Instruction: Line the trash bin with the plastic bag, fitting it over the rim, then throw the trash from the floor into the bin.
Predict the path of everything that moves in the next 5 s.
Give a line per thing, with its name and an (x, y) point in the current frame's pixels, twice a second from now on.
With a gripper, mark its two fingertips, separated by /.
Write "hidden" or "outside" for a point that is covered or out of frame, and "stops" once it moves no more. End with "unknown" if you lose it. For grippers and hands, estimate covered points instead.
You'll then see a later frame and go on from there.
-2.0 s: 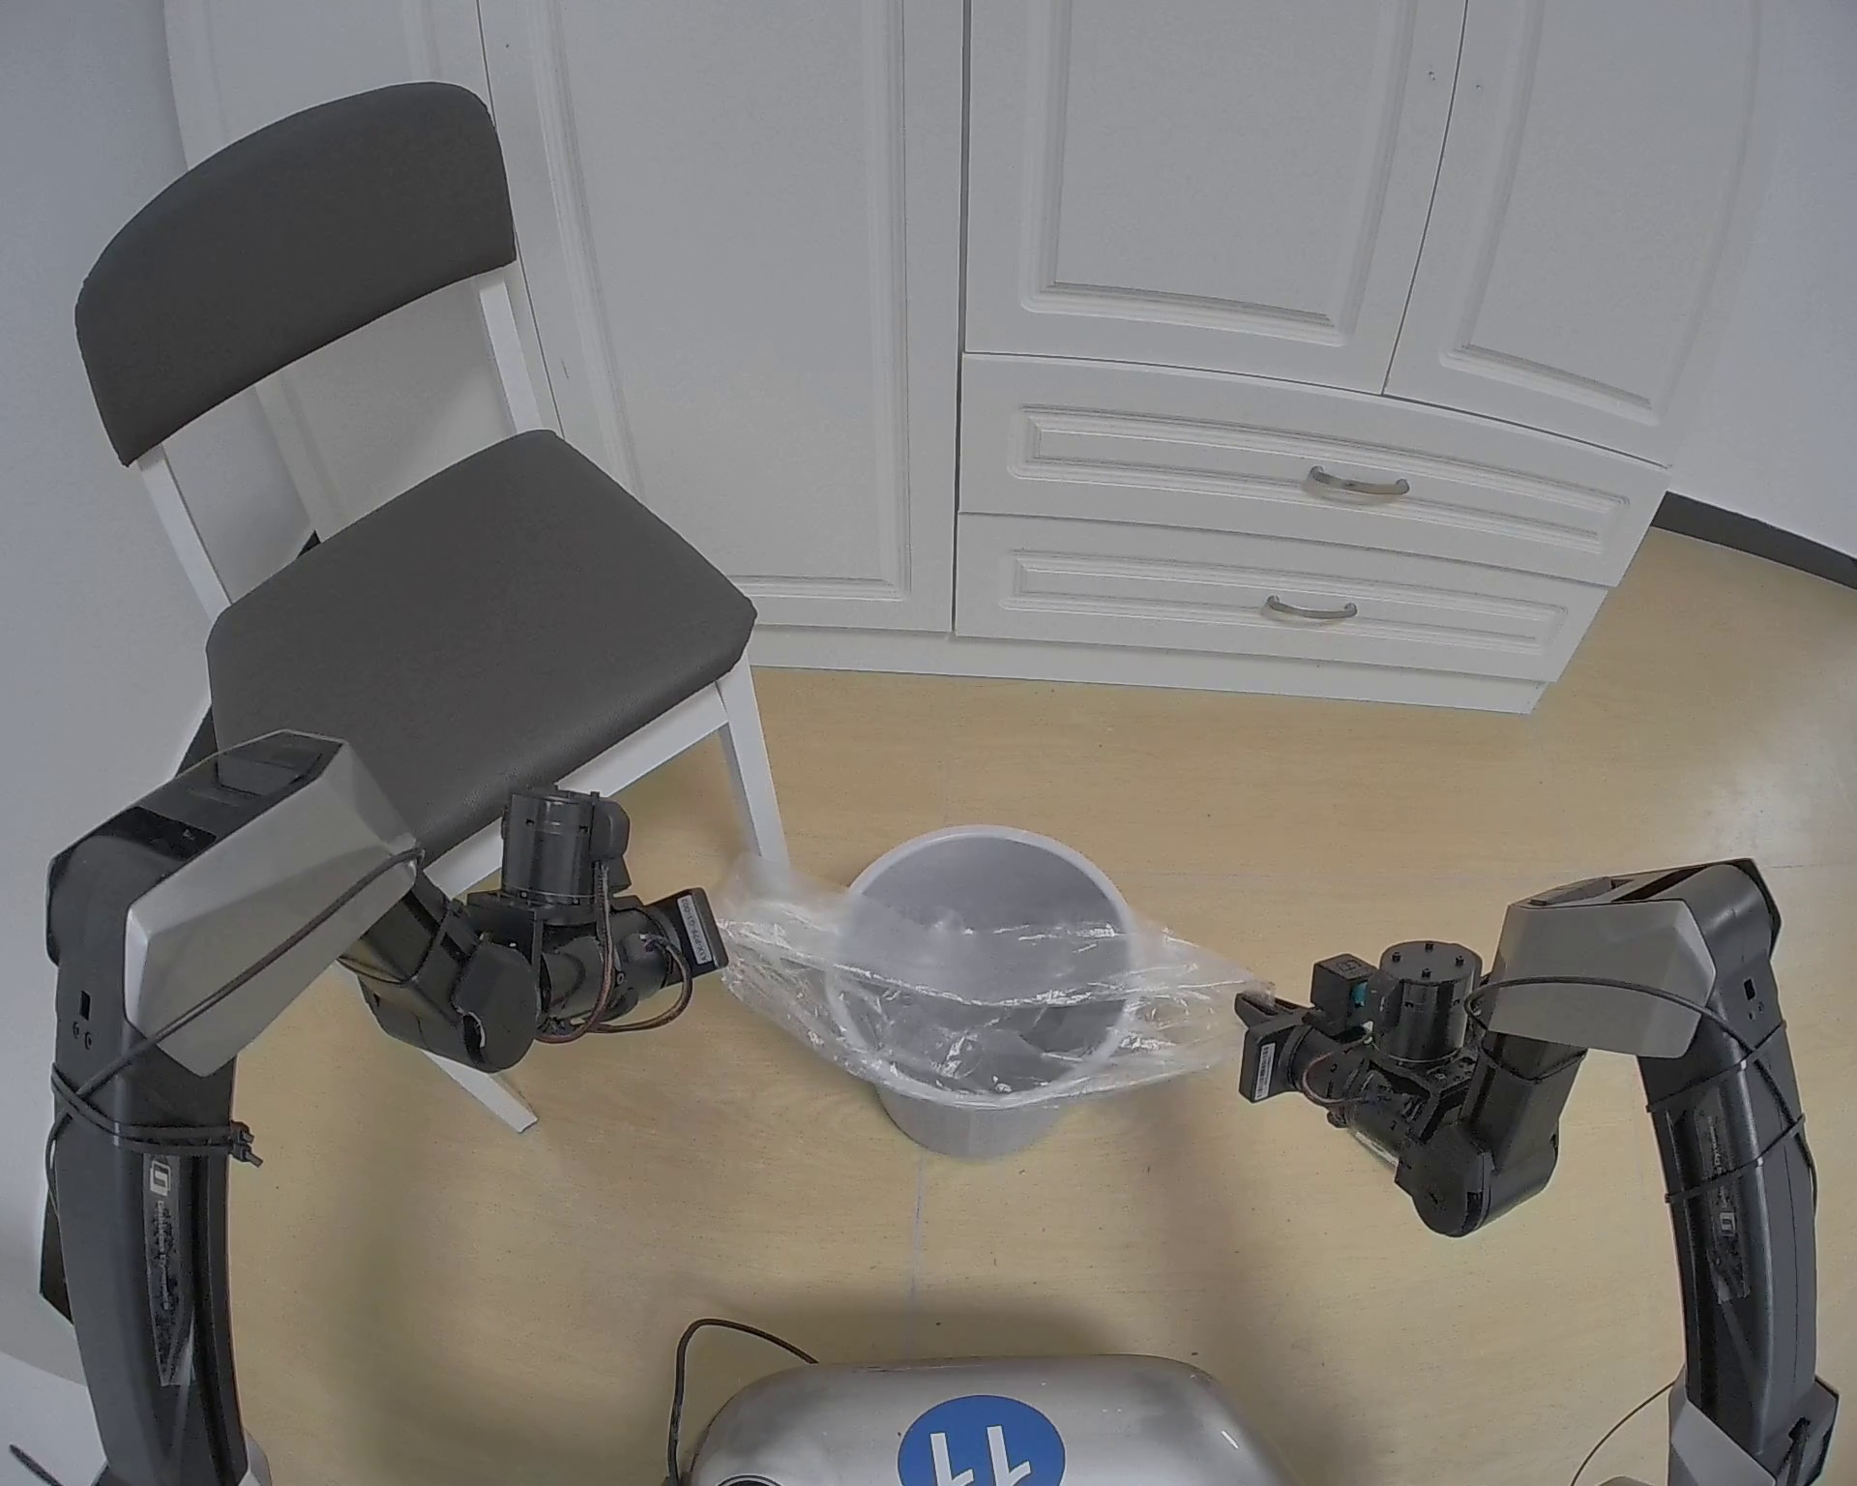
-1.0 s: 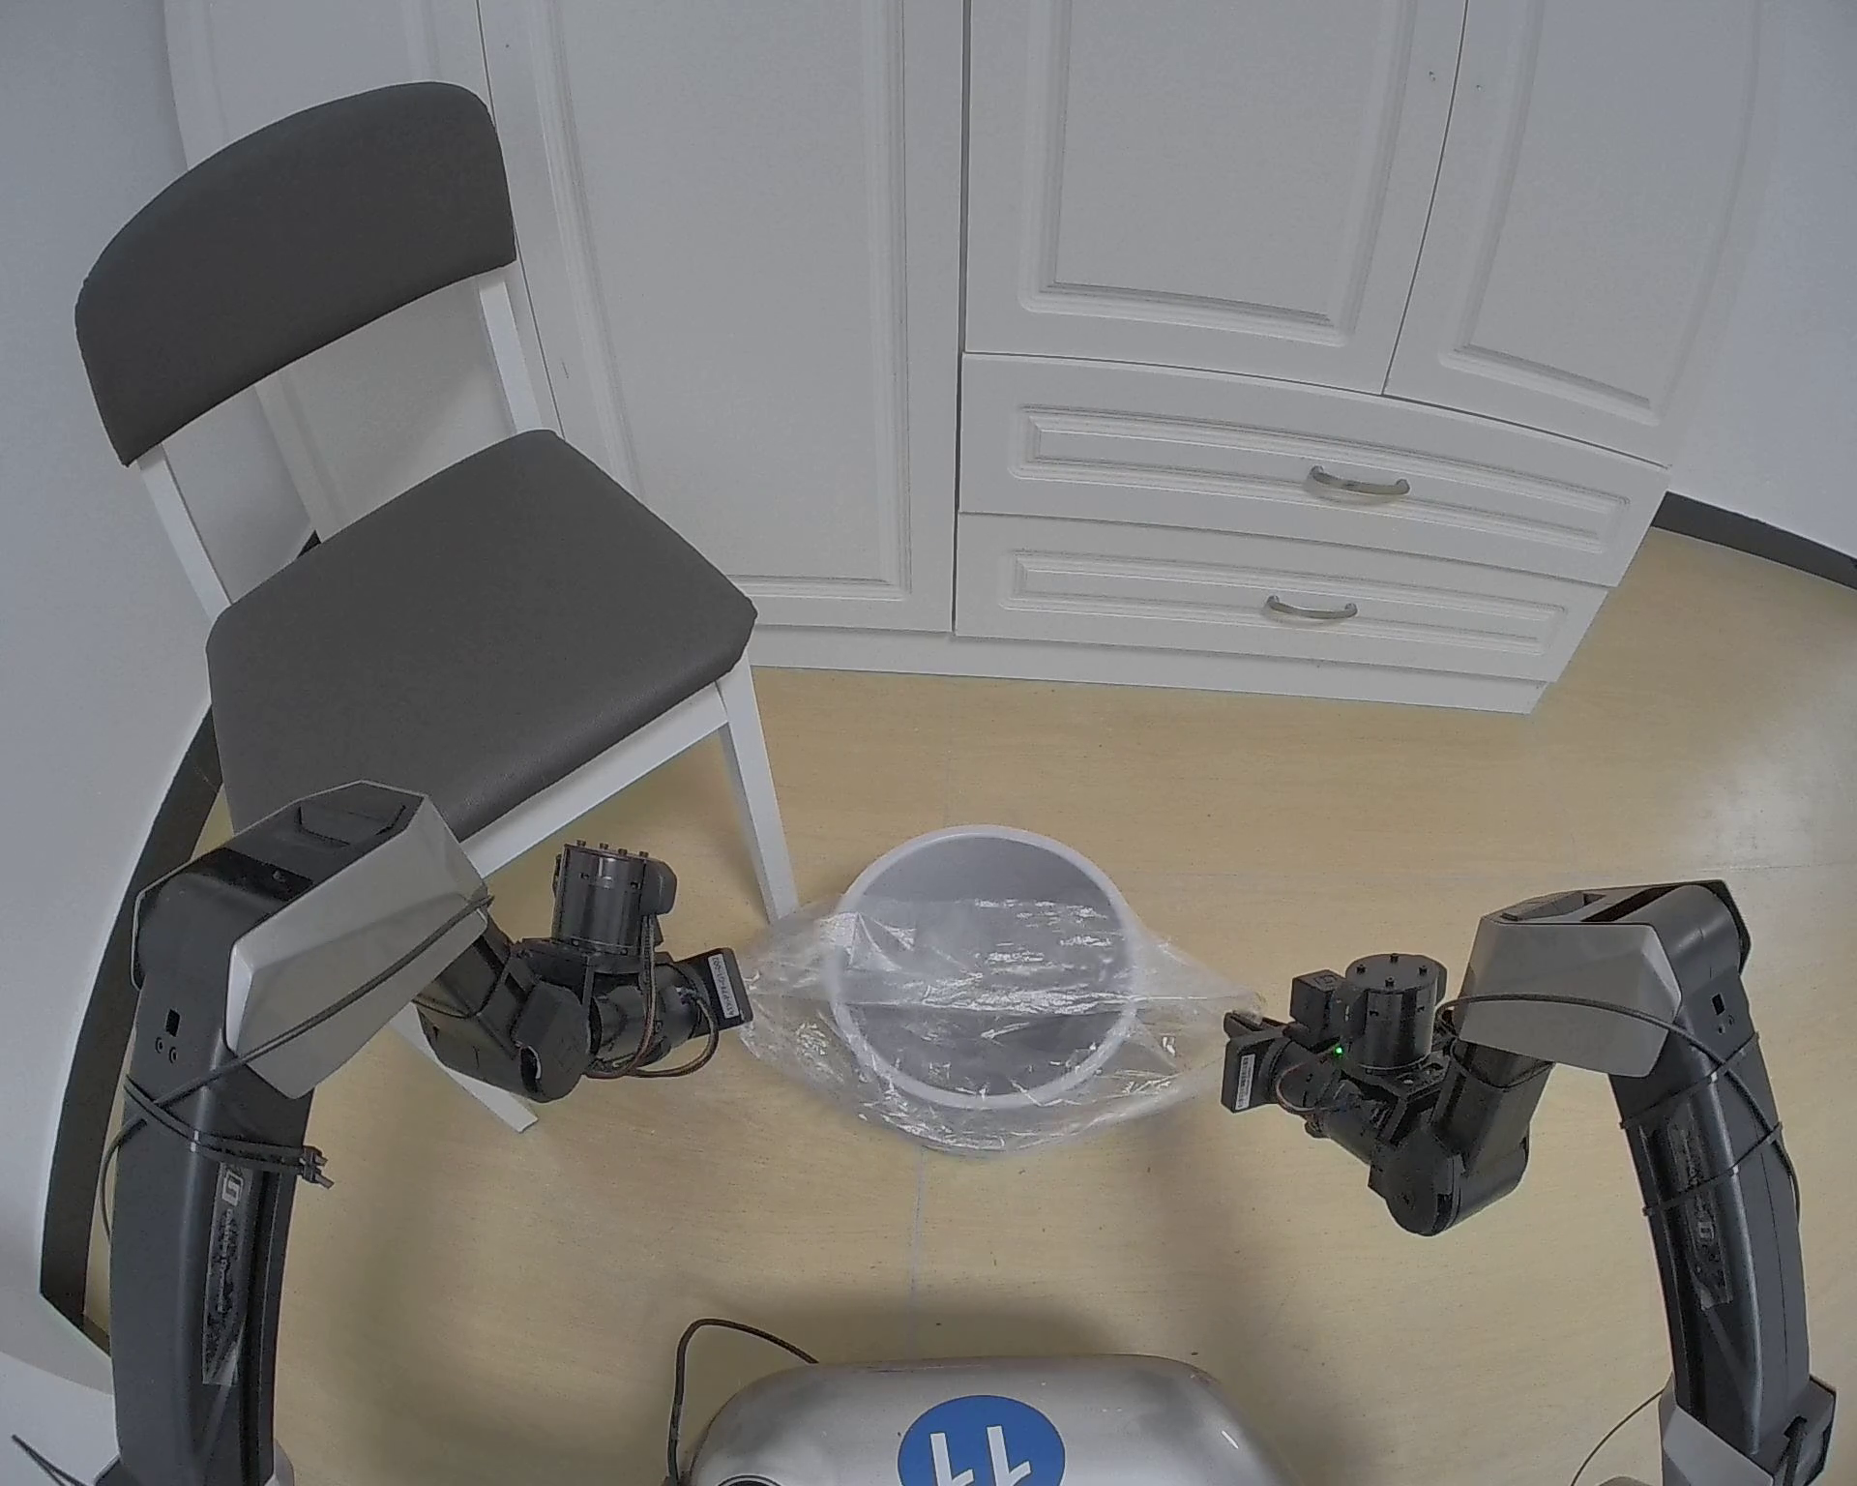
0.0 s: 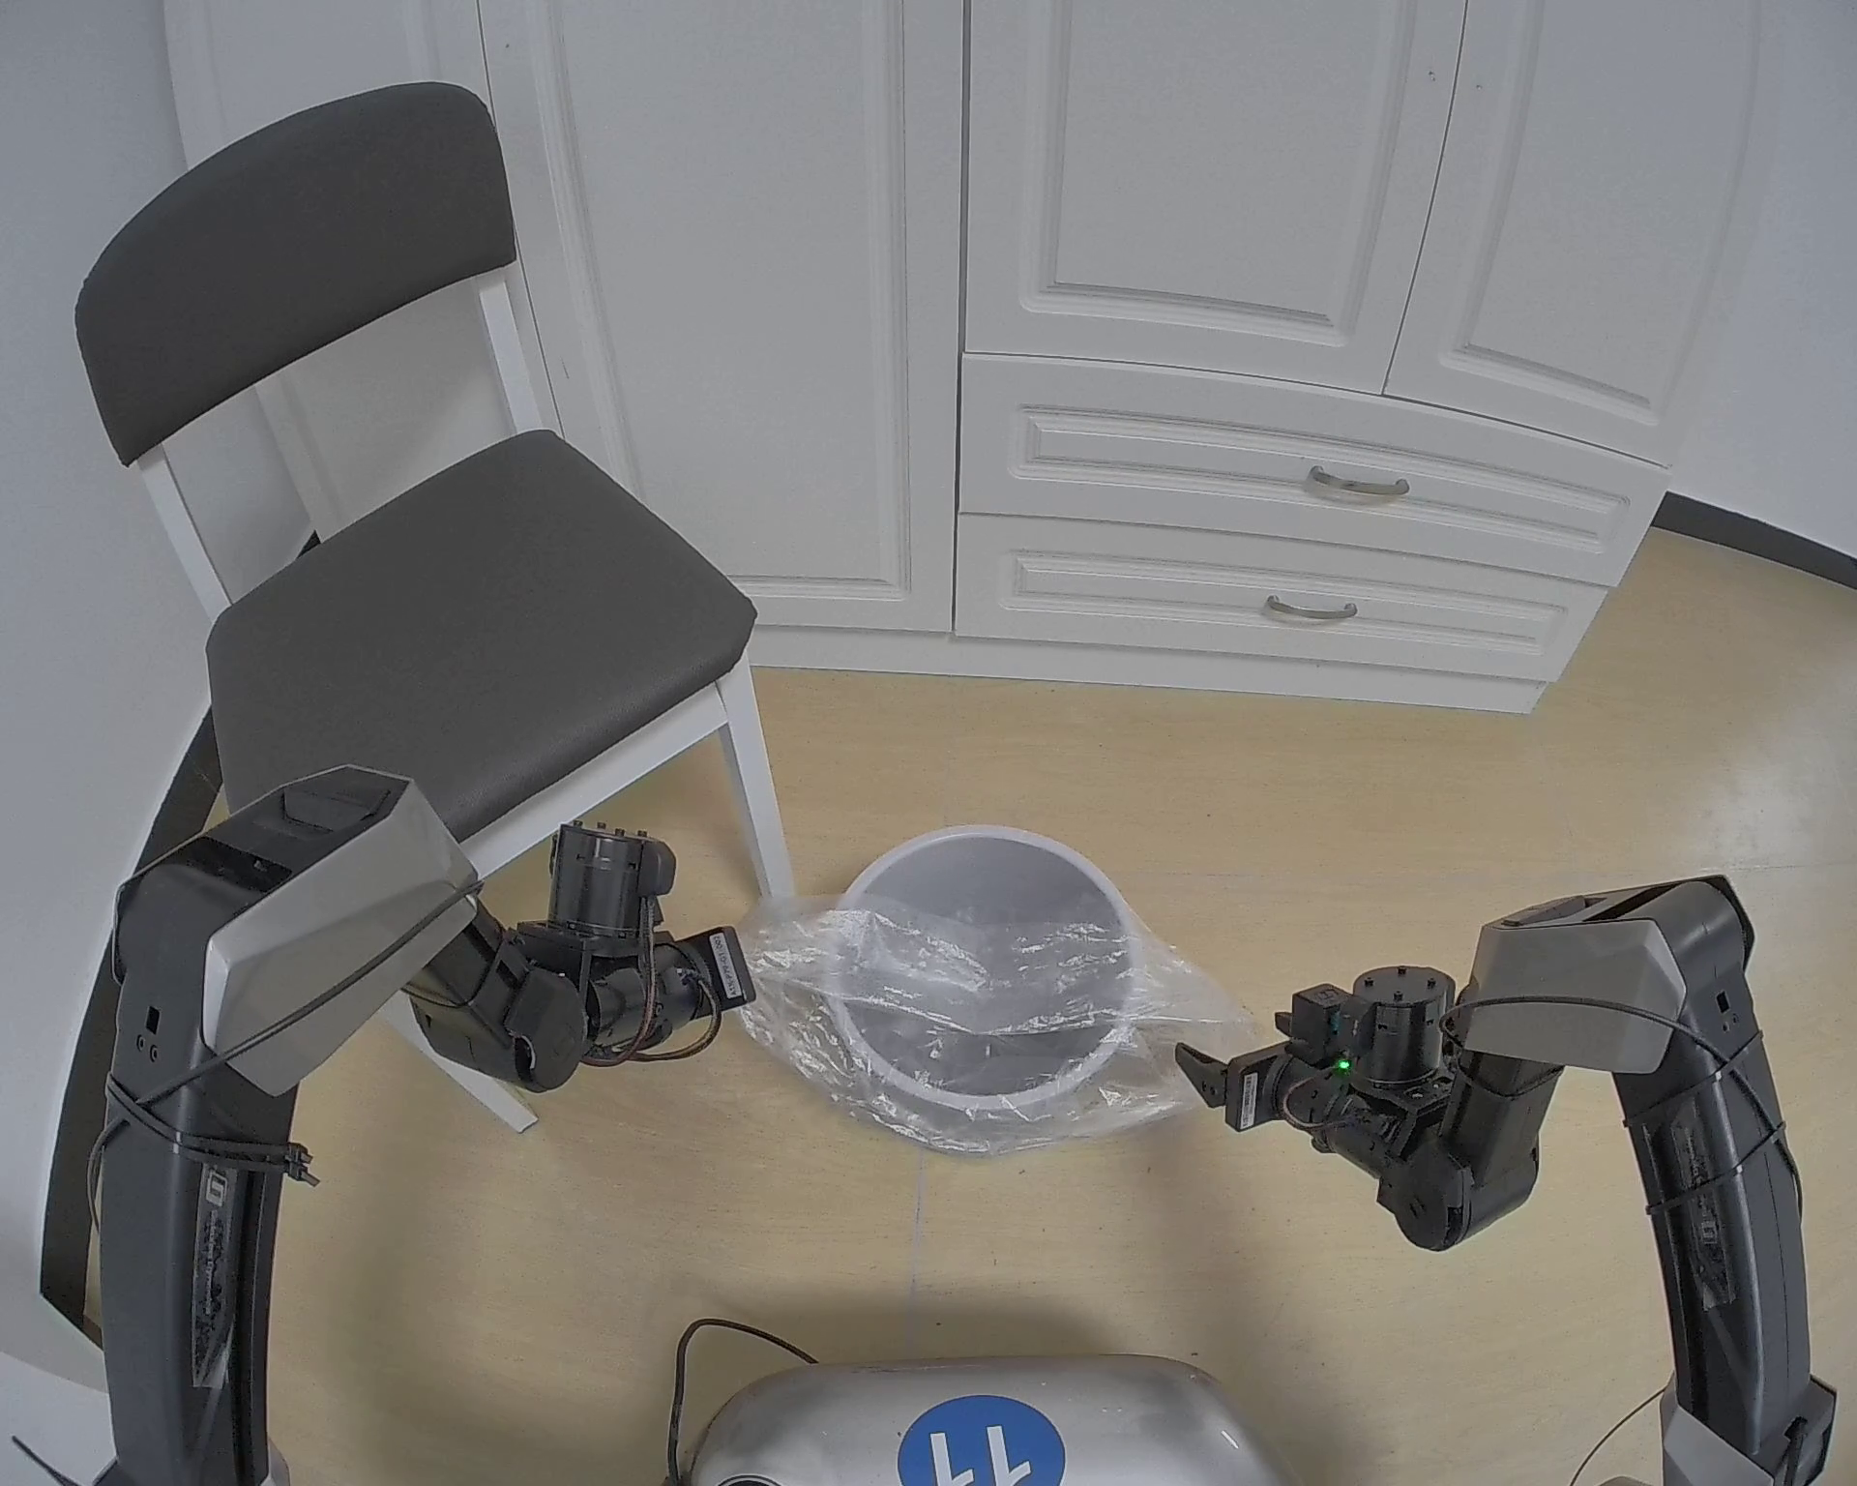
robot's left gripper: (726, 972)/(732, 970) (725, 971)/(731, 969) (725, 971)/(731, 969) (724, 970)/(730, 968) (724, 974)/(736, 971) (679, 1002)/(789, 969) (654, 1012)/(764, 980) (638, 1022)/(748, 993) (638, 1020)/(748, 992) (638, 1022)/(748, 994) (672, 969)/(778, 938)
robot's right gripper: (1185, 1049)/(1278, 1020) (1193, 1067)/(1280, 1025) (1264, 989)/(1350, 953) (1172, 943)/(1297, 910) (999, 899)/(1125, 814) (942, 1013)/(1043, 908) (942, 1047)/(1036, 943) (922, 1045)/(1011, 942) (926, 1031)/(1014, 933) (996, 921)/(1000, 917) (1014, 808)/(1019, 805)

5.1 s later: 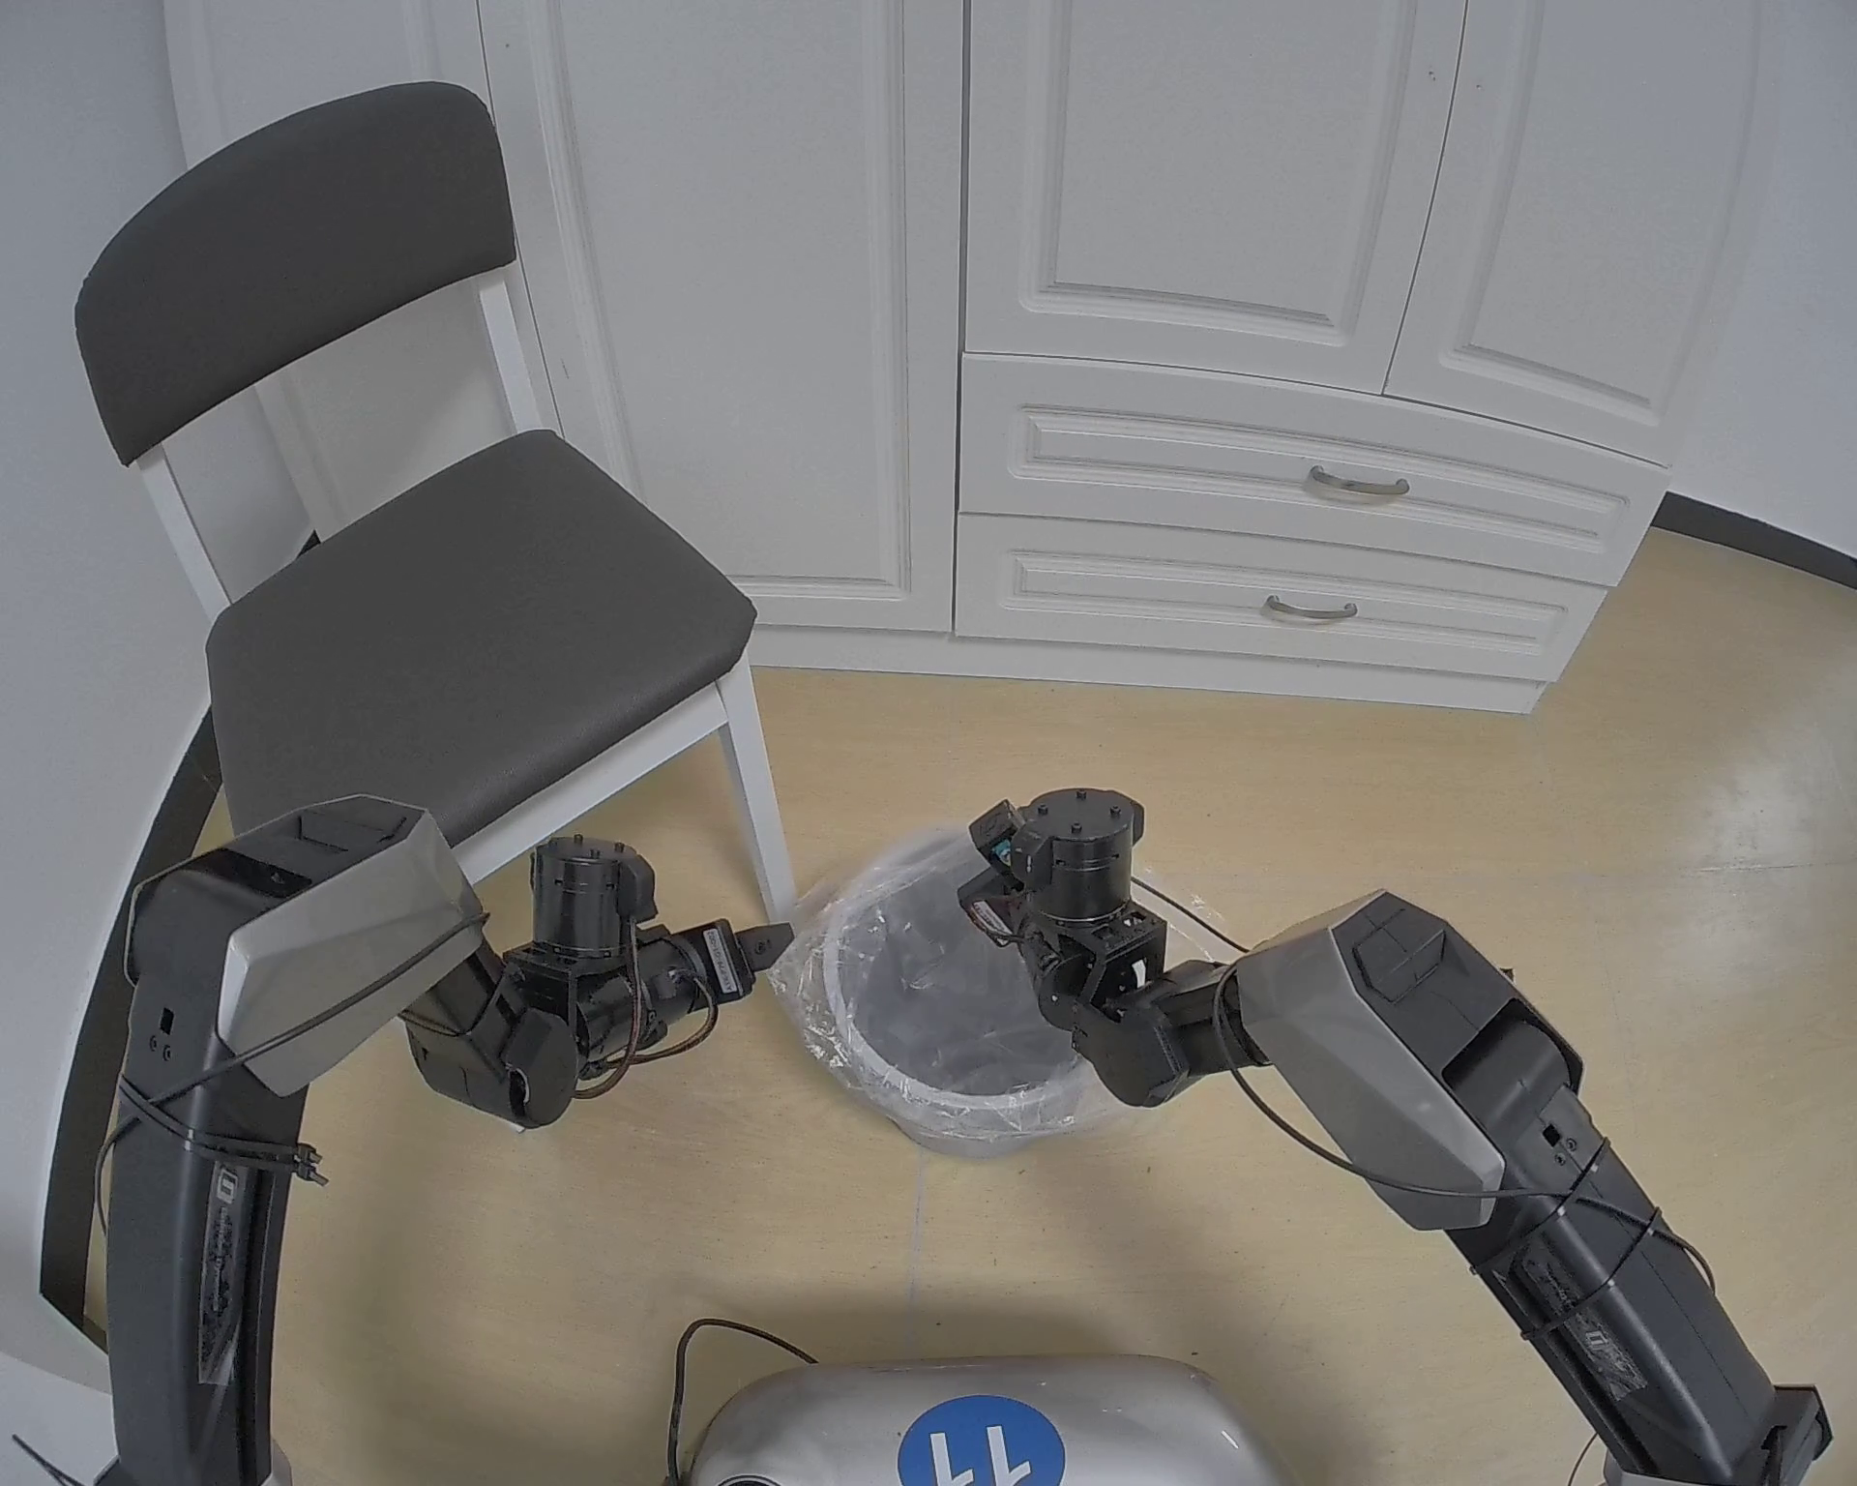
robot's left gripper: (680, 960)/(787, 930) (724, 918)/(833, 894) (739, 917)/(851, 896) (741, 921)/(852, 903) (739, 947)/(855, 960) (748, 920)/(869, 917) (757, 903)/(879, 906) (754, 889)/(873, 885) (740, 865)/(856, 843) (731, 889)/(843, 863) (738, 935)/(852, 915)
robot's right gripper: (1020, 817)/(1025, 814) (1075, 792)/(1081, 789) (1042, 740)/(1048, 737) (965, 782)/(1083, 720) (1025, 898)/(1156, 855) (1069, 852)/(1196, 858) (1061, 866)/(1181, 873) (1071, 847)/(1183, 860) (1099, 802)/(1205, 823) (1106, 833)/(1209, 852) (1099, 897)/(1203, 908)

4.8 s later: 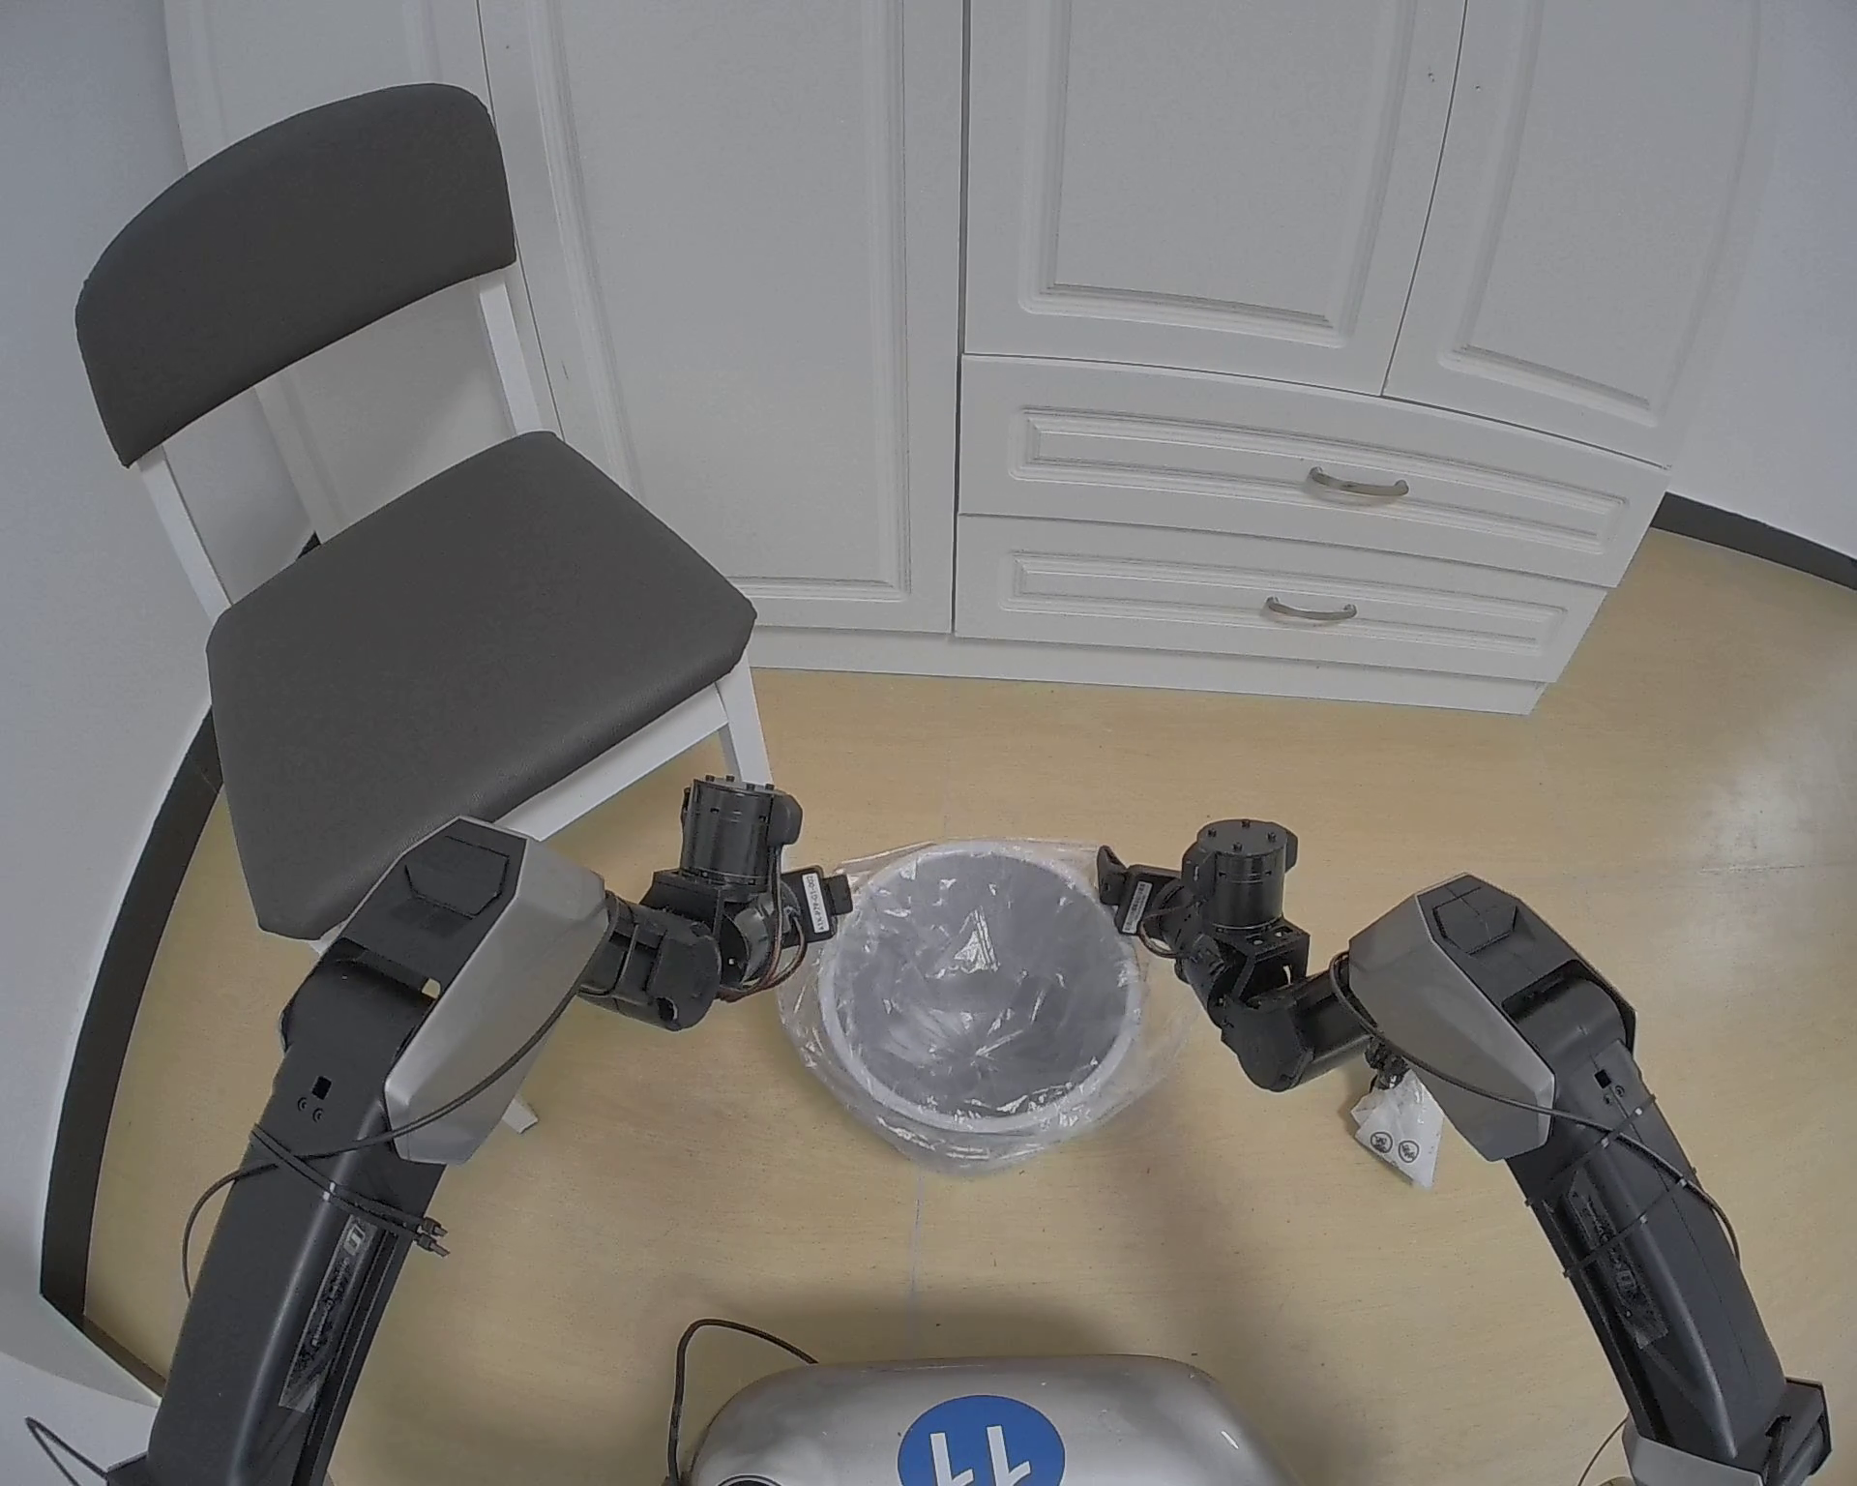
clear plastic bag: (978, 995) (966, 1045) (966, 1048) (975, 1066) (973, 1069) (967, 1069) (967, 1075) stops
light gray trash bin: (978, 998) (952, 1056) (955, 1059) (963, 1072) stops
robot's left gripper: (728, 908)/(842, 885) (738, 920)/(854, 899) (725, 928)/(839, 906) (715, 964)/(829, 945) (701, 960)/(817, 945) (680, 947)/(801, 939) (689, 966)/(808, 960) (692, 1009)/(805, 1014) (672, 976)/(786, 973) (657, 953)/(780, 957) (753, 988)/(884, 1005)
robot's right gripper: (1105, 868)/(1208, 884) (1095, 887)/(1200, 897) (1095, 885)/(1197, 897) (1097, 921)/(1198, 933) (1100, 905)/(1199, 924) (1113, 894)/(1215, 913) (1128, 913)/(1232, 931) (1139, 915)/(1241, 933) (1135, 930)/(1237, 947) (1132, 954)/(1236, 965) (1127, 964)/(1231, 973)

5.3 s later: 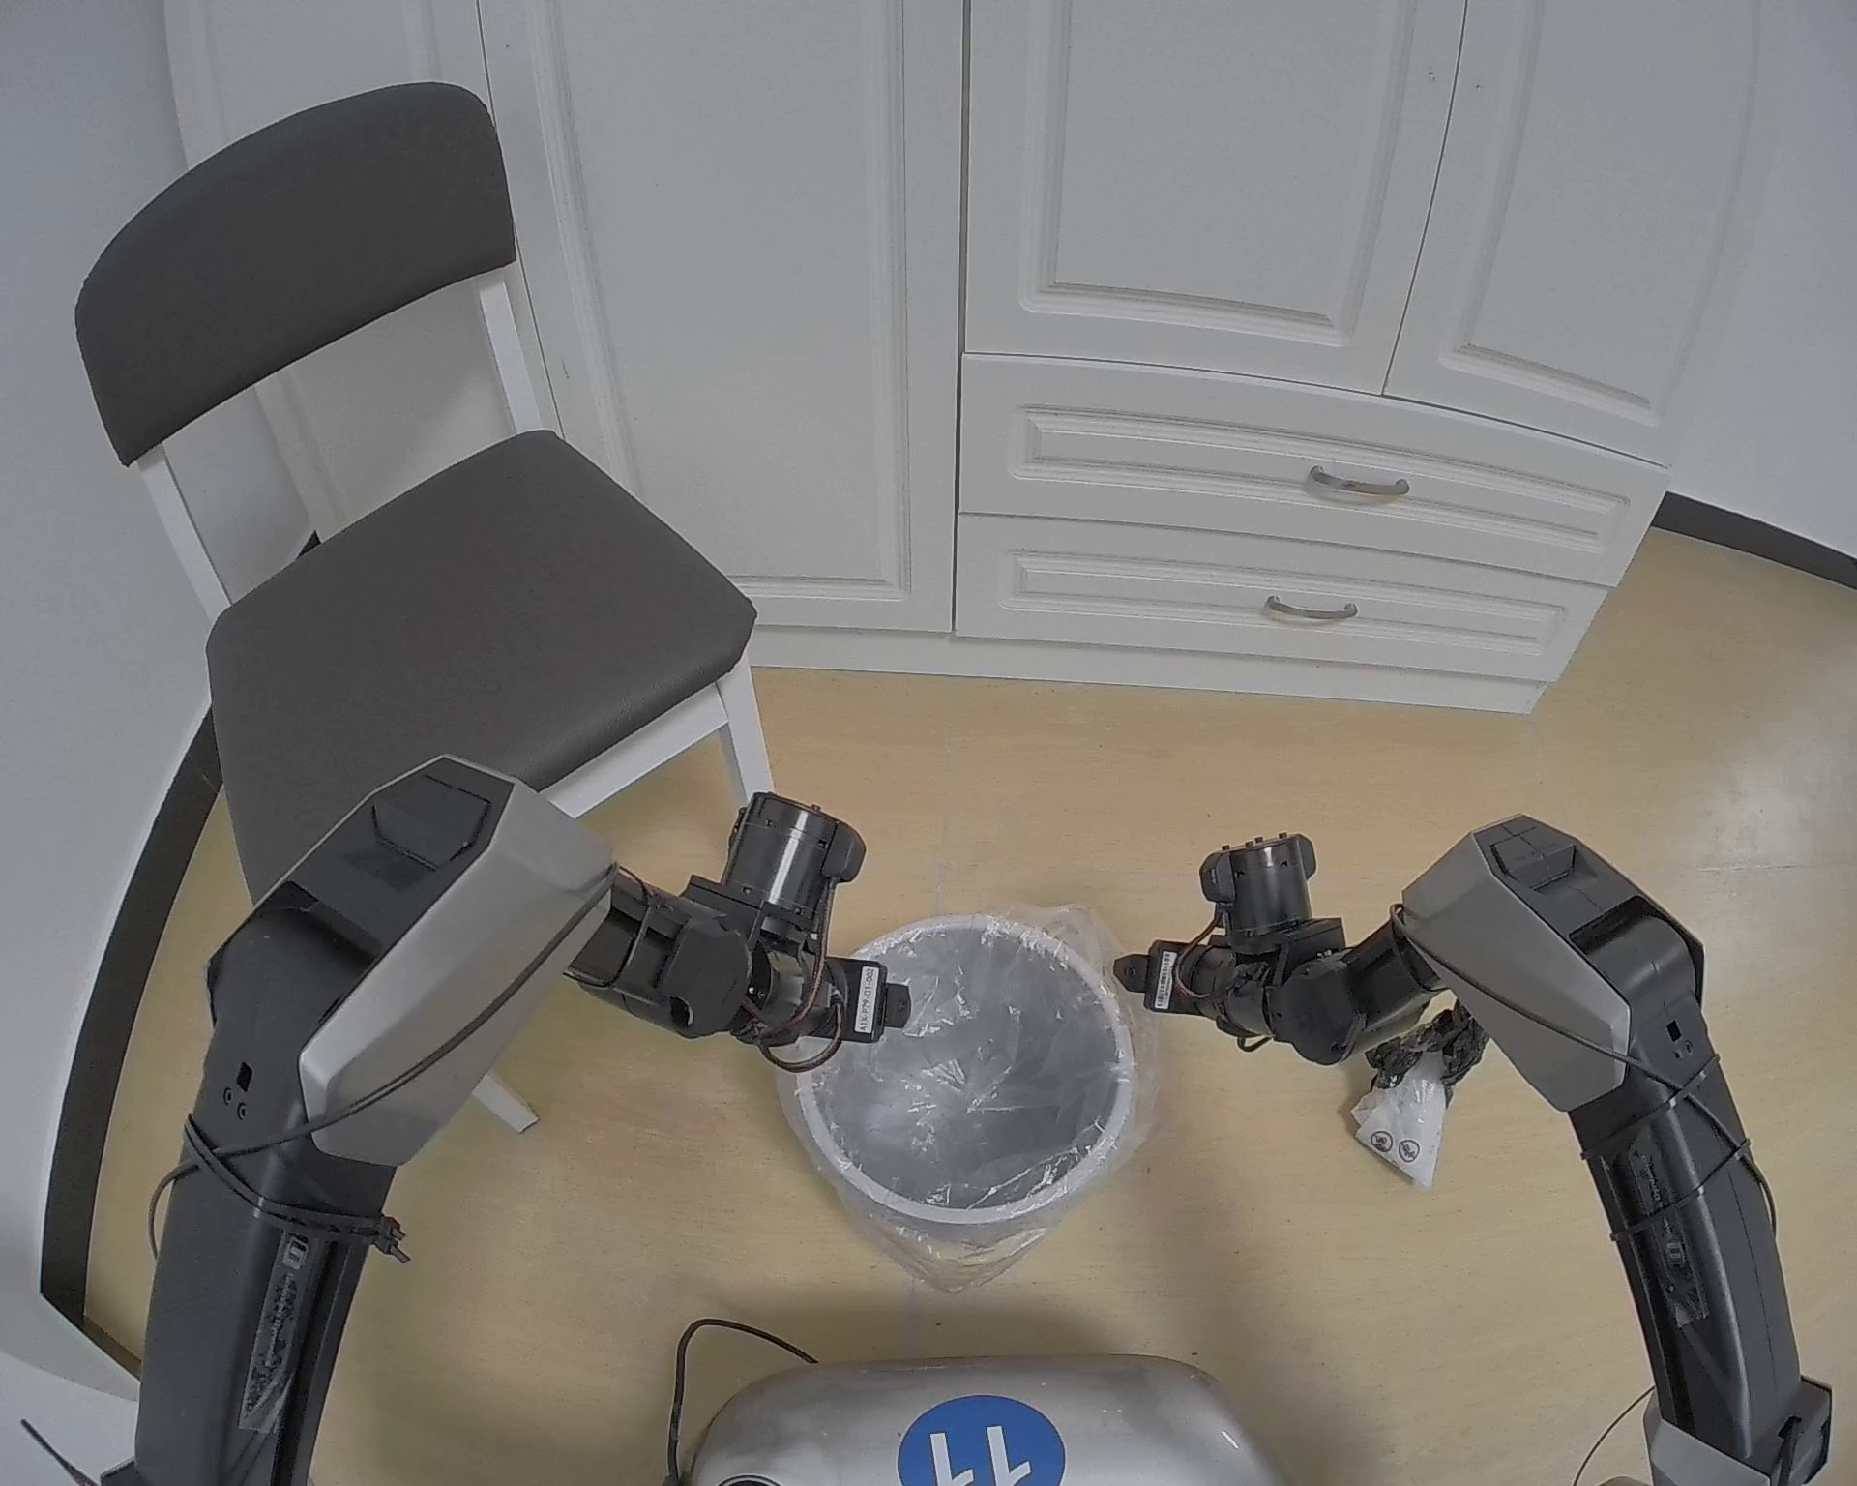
clear plastic bag: (969, 1088) (969, 1088) (950, 1059) (934, 1036) (931, 1036) (931, 1036) (931, 1036) (931, 1036) (954, 1029) (971, 1023) (970, 1018)
light gray trash bin: (966, 1077) (966, 1077) (940, 1051) (920, 1030) (920, 1030) (920, 1030) (920, 1030) (922, 1029) (952, 1020) (974, 1014) (972, 1011)
robot's left gripper: (773, 990)/(900, 1005) (752, 965)/(875, 985) (735, 945)/(855, 954) (751, 907)/(870, 907) (754, 941)/(874, 945) (757, 940)/(880, 946) (757, 940)/(880, 949) (753, 956)/(875, 970) (749, 956)/(870, 970) (763, 955)/(885, 969) (817, 945)/(936, 959)
robot's right gripper: (1124, 966)/(1229, 975) (1123, 962)/(1227, 972) (1123, 952)/(1227, 962) (1115, 944)/(1221, 954) (1088, 955)/(1200, 960) (1025, 987)/(1146, 973) (1021, 1007)/(1143, 987) (1048, 975)/(1169, 957) (1042, 910)/(1162, 904) stops

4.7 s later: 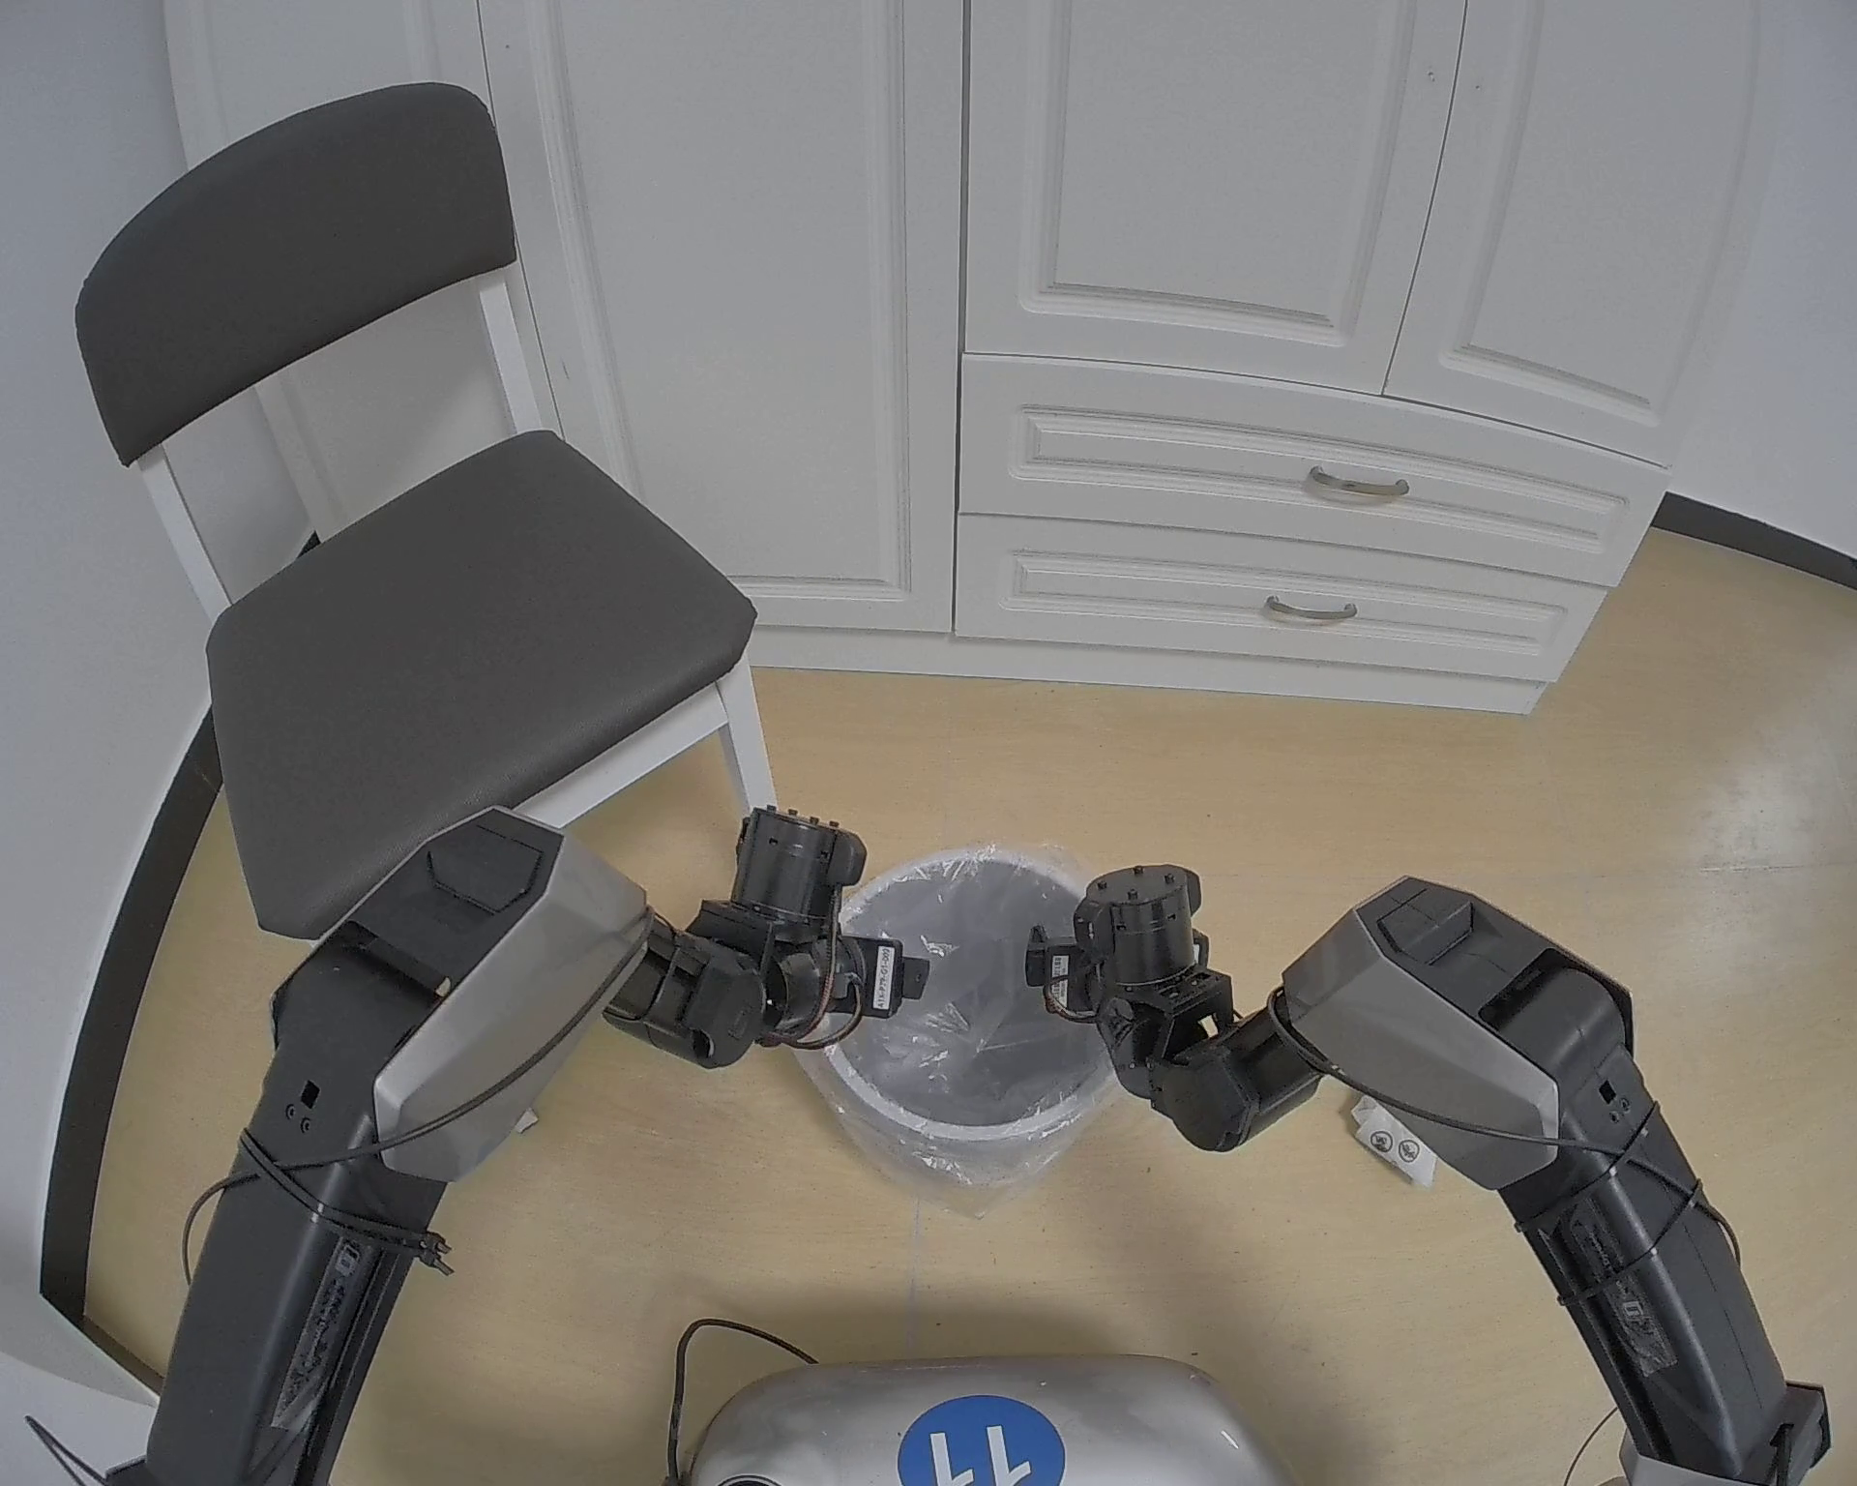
robot's left gripper: (797, 947)/(918, 962) (799, 929)/(918, 940) (783, 922)/(901, 931) (806, 914)/(933, 924) (730, 913)/(849, 960) (658, 940)/(763, 994) (691, 986)/(795, 1029) (683, 967)/(790, 998) (694, 960)/(802, 984) (704, 984)/(810, 1010) (680, 982)/(786, 1008)
robot's right gripper: (1044, 930)/(1163, 923) (1044, 914)/(1165, 908) (1048, 908)/(1170, 902) (1040, 930)/(1163, 917) (1057, 926)/(1180, 909) (1091, 913)/(1211, 894) (1131, 883)/(1246, 869) (1141, 888)/(1254, 876) (1148, 888)/(1259, 878) (1133, 930)/(1239, 923) (1139, 951)/(1243, 953)

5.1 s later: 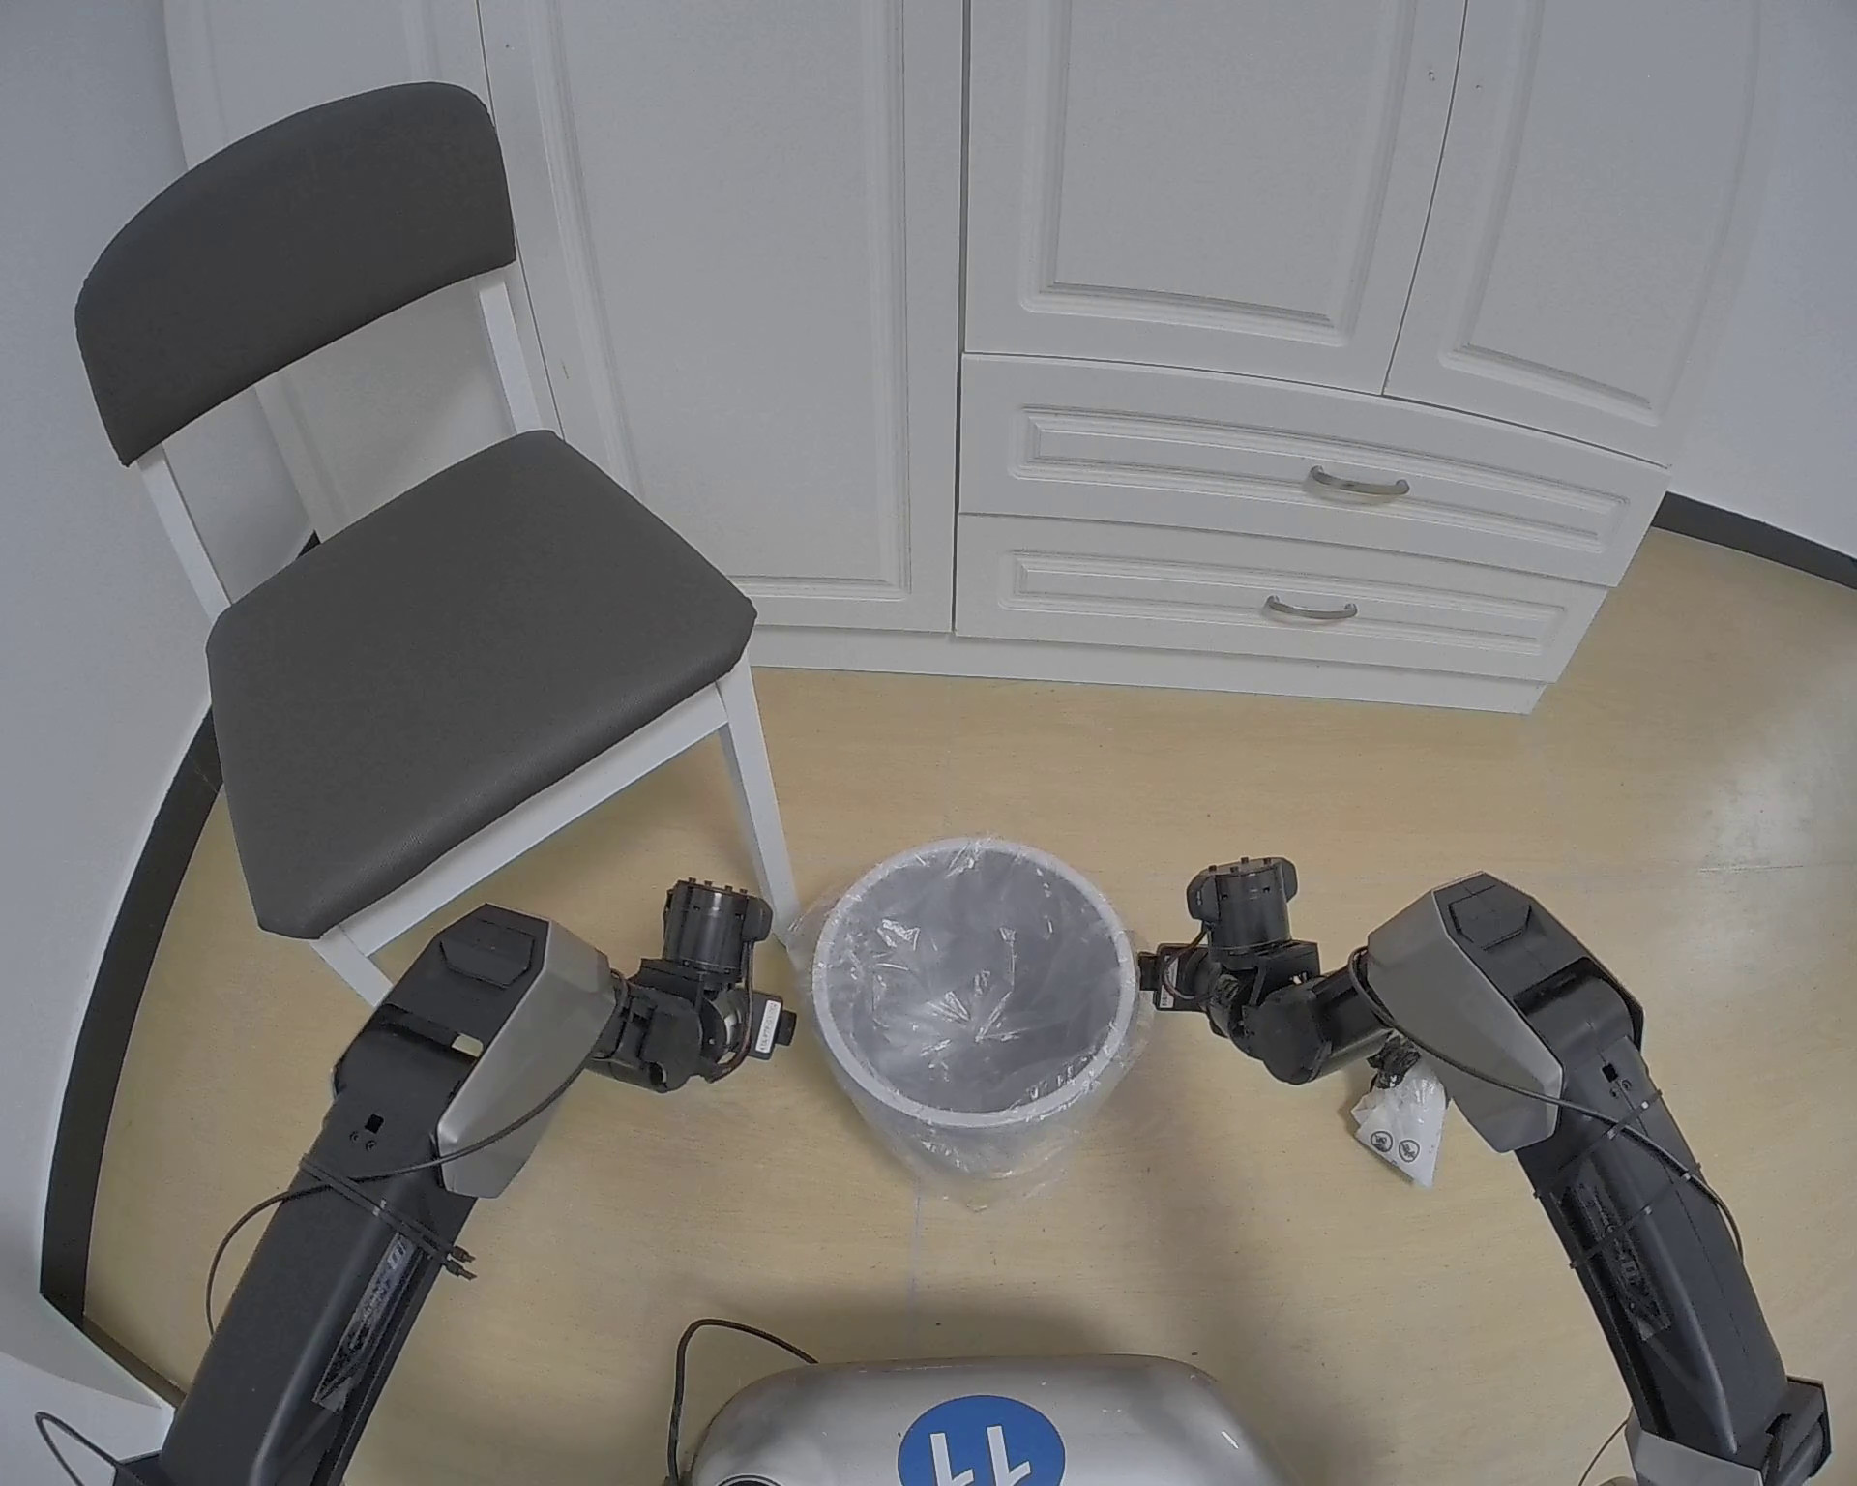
robot's left gripper: (669, 983)/(775, 1010) (626, 1016)/(737, 1051) (589, 1000)/(719, 1042) (522, 963)/(681, 1013) (436, 972)/(604, 1034) (363, 917)/(531, 981) (317, 869)/(479, 918) (313, 857)/(476, 908) (307, 844)/(470, 891) (306, 821)/(470, 867) (317, 831)/(481, 880)
robot's right gripper: (1148, 956)/(1252, 958) (1194, 948)/(1299, 950) (1292, 973)/(1404, 963) (1399, 943)/(1517, 922) (1449, 903)/(1566, 888) (1415, 815)/(1532, 815) (1343, 865)/(1453, 864) (1308, 830)/(1413, 852) (1308, 858)/(1410, 879) (1279, 918)/(1378, 930) (1406, 932)/(1501, 933)

